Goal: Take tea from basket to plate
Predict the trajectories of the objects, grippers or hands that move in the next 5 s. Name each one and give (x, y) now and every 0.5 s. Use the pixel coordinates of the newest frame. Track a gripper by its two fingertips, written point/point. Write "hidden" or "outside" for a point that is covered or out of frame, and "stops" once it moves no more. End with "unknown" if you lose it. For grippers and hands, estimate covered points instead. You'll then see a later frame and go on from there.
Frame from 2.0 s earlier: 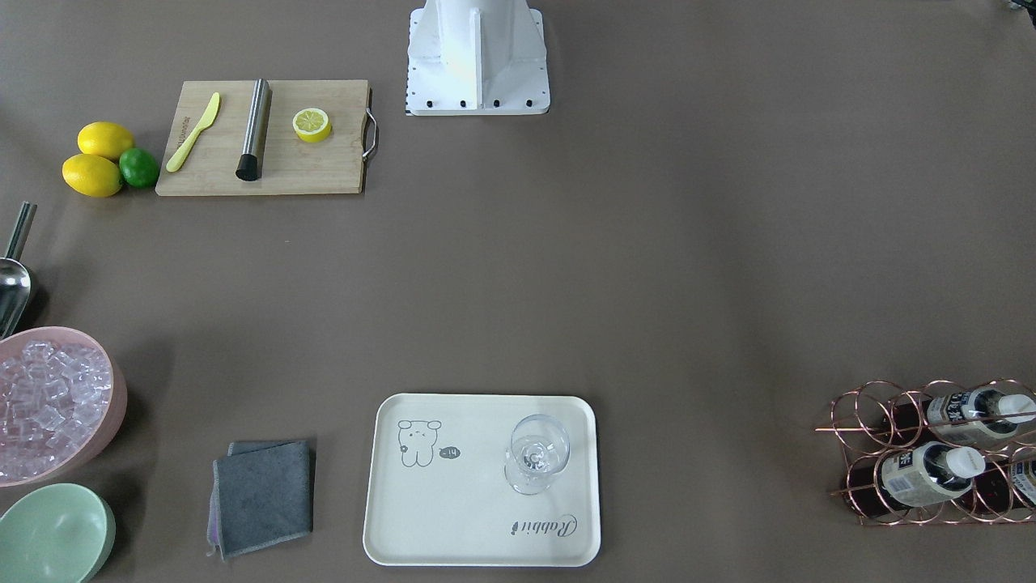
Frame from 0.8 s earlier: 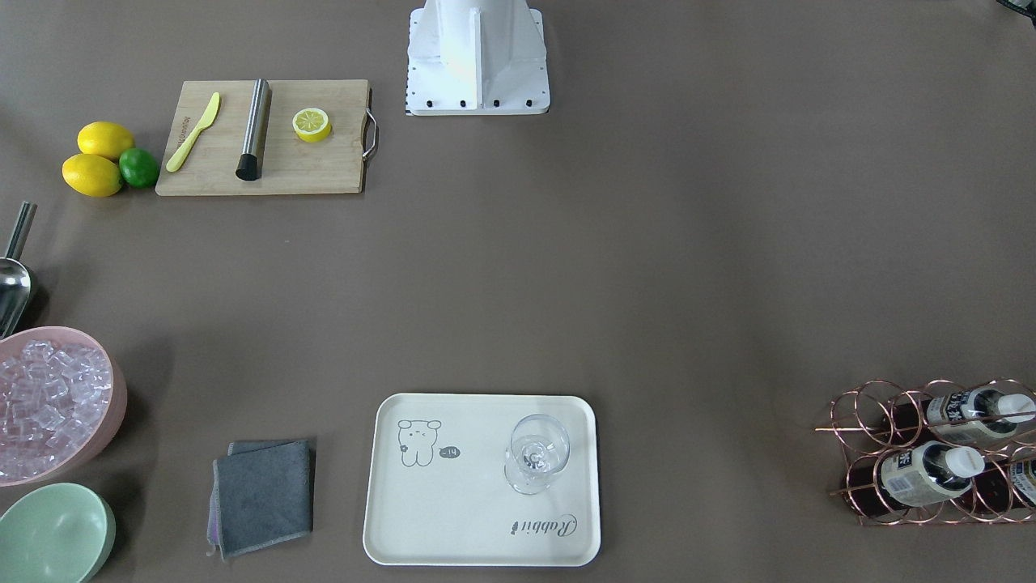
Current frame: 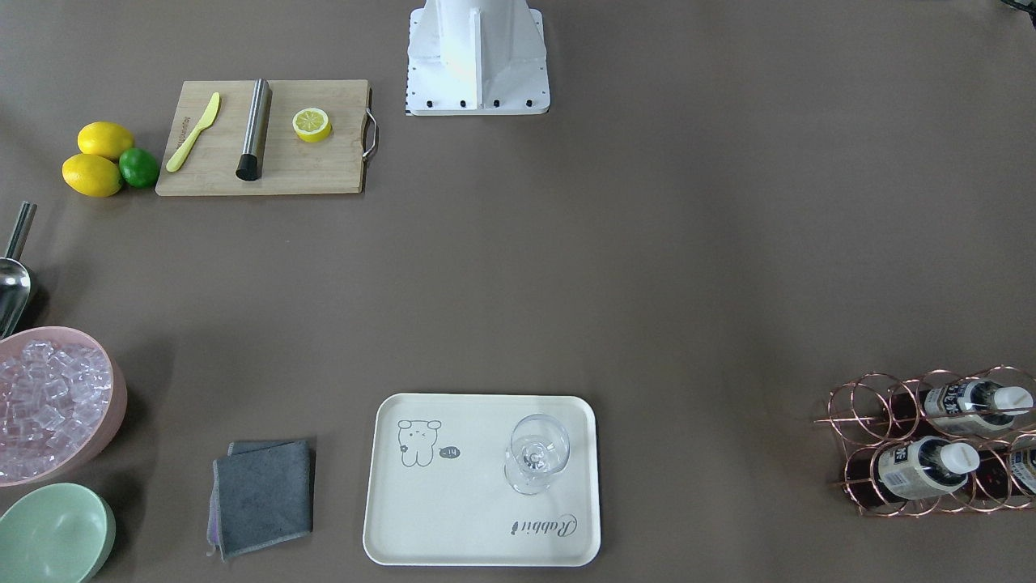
copper wire basket: (942, 442) (878, 399) (815, 355) (718, 303) (616, 250) (533, 210) (483, 190) (470, 187) stops
tea bottle with white cap: (910, 471) (838, 435) (767, 399) (666, 343) (558, 283) (473, 239) (422, 216) (409, 213) stops
tea bottle with white cap: (958, 406) (888, 363) (817, 319) (721, 270) (620, 219) (535, 180) (484, 161) (470, 157) stops
tea bottle with white cap: (1026, 468) (967, 426) (908, 384) (804, 332) (691, 278) (600, 236) (545, 216) (530, 212) stops
robot's left gripper: outside outside (952, 294)/(939, 275) (767, 224)/(759, 206) (616, 155)/(612, 140) (522, 120)/(520, 106) (483, 104)/(481, 91) stops
robot's right gripper: outside outside outside outside outside outside (68, 261)/outside (248, 242)/(181, 286) (358, 204)/(302, 254) (406, 182)/(354, 231) (427, 167)/(376, 213)

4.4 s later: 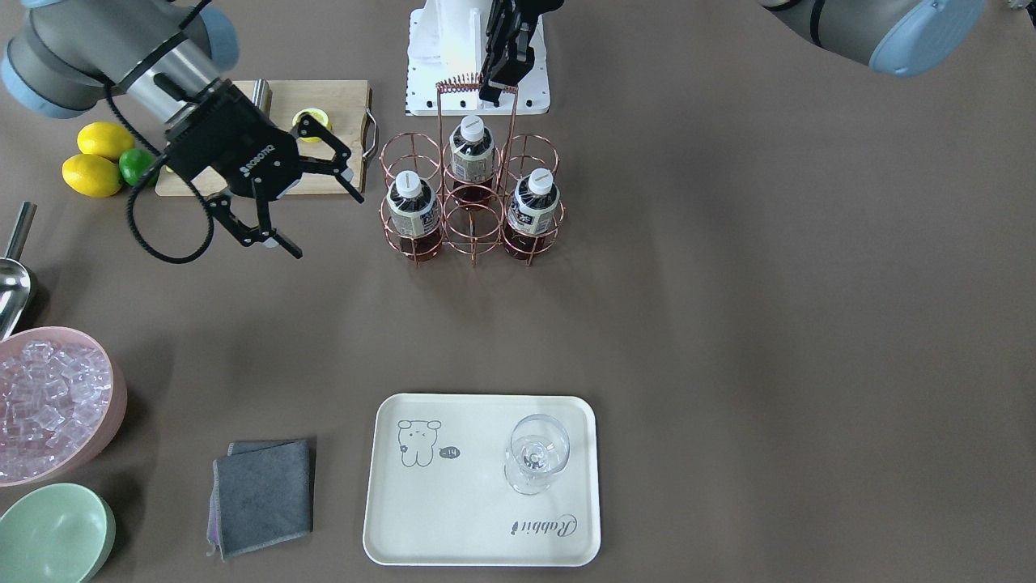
copper wire basket: (473, 188) (473, 188) (474, 189) (474, 189) (474, 189) (474, 190) (474, 191) (475, 192) (476, 197) (492, 208) (631, 282)
tea bottle with white cap: (413, 214) (414, 213) (415, 212) (416, 211) (416, 211) (403, 201) (389, 192) (378, 215) (374, 330) (373, 436) (397, 460)
tea bottle with white cap: (471, 159) (472, 158) (473, 158) (474, 157) (474, 157) (473, 158) (472, 158) (472, 160) (478, 167) (498, 180) (642, 243)
tea bottle with white cap: (533, 211) (533, 209) (534, 208) (534, 207) (534, 207) (534, 207) (534, 207) (536, 210) (542, 221) (564, 237) (722, 306)
robot's left gripper: (484, 107)/(483, 94) (483, 108)/(482, 95) (483, 109)/(482, 96) (483, 108)/(481, 96) (483, 109)/(481, 96) (483, 109)/(481, 96) (482, 109)/(481, 97) (482, 108)/(481, 96) (498, 110)/(496, 97) (577, 126)/(572, 111) (751, 200)/(741, 183)
robot's right gripper: (403, 183)/(351, 232) (426, 169)/(375, 216) (436, 155)/(386, 200) (436, 161)/(392, 200) (425, 180)/(406, 197) (422, 151)/(400, 169) (390, 126)/(365, 147) (351, 230)/(323, 248) (342, 372)/(312, 391) (381, 441)/(350, 460) (406, 442)/(377, 459)

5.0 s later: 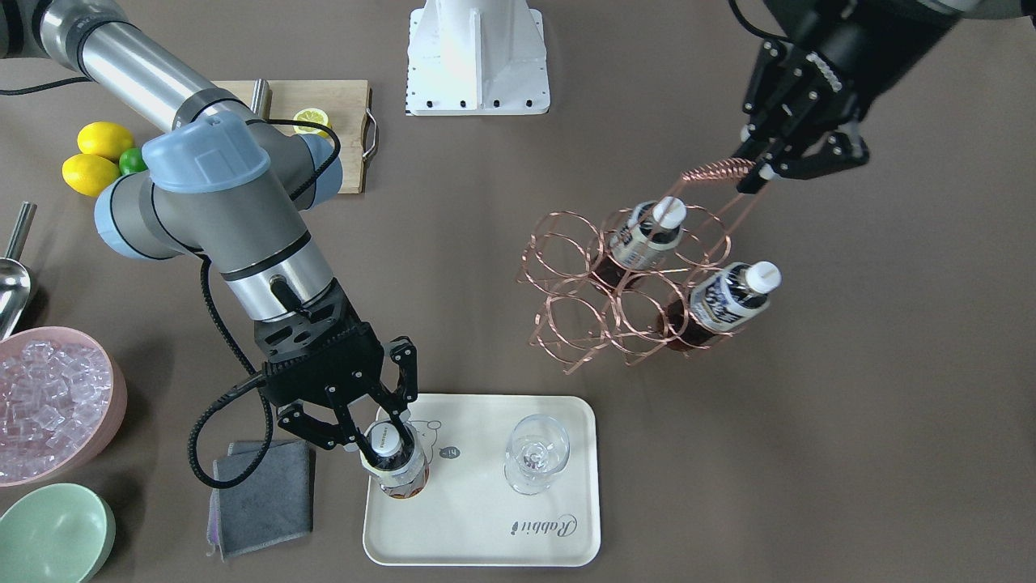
copper wire basket: (628, 280) (749, 357) (838, 396) (907, 413) (931, 428) (955, 442) (971, 452) stops
tea bottle with white cap: (639, 241) (755, 316) (844, 355) (919, 375) (949, 389) (979, 403) (998, 413) stops
tea bottle with white cap: (719, 304) (845, 379) (932, 419) (996, 439) (1009, 454) (1022, 468) (1031, 478) stops
robot's left gripper: (745, 198)/(736, 180) (956, 311)/(943, 290) outside outside outside outside outside outside outside outside outside
robot's right gripper: (405, 442)/(377, 459) (417, 440)/(389, 456) (427, 431)/(400, 448) (445, 409)/(383, 449) (441, 407)/(370, 453) (356, 402)/(268, 455) (121, 357)/(20, 383) outside outside outside outside

